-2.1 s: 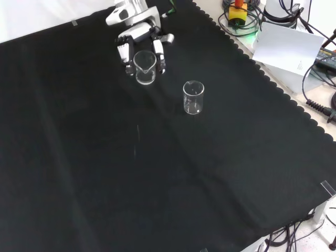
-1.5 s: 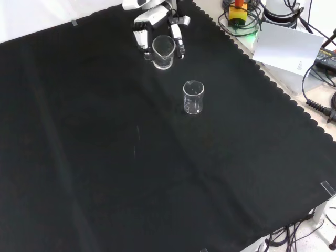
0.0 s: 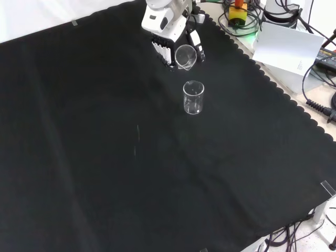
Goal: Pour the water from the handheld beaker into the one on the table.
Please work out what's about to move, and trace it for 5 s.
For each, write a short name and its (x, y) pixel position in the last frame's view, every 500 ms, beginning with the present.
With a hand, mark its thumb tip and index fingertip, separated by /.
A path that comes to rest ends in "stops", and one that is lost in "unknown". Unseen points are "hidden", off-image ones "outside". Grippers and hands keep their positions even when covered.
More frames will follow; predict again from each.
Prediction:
clear glass beaker: (186, 57) (183, 57) (191, 66) (193, 69) stops
white five-fingered robot hand: (202, 60)/(173, 69) (199, 60)/(171, 68) (207, 66)/(179, 77) (208, 68)/(181, 80) stops

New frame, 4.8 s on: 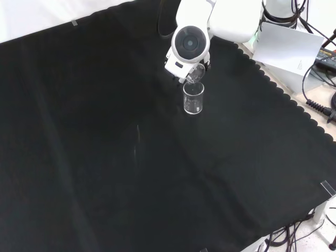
clear glass beaker: (194, 71) (194, 71) (194, 70) (194, 70) (194, 70) (195, 71) (195, 71) (195, 71) (194, 70) (192, 69) (188, 66)
white five-fingered robot hand: (208, 68)/(183, 82) (208, 67)/(182, 82) (207, 65)/(182, 81) (207, 64)/(183, 81) (207, 64)/(183, 81) (207, 64)/(184, 81) (207, 64)/(184, 81) (207, 64)/(184, 81) (207, 64)/(182, 81) (206, 65)/(178, 80) (203, 65)/(174, 77)

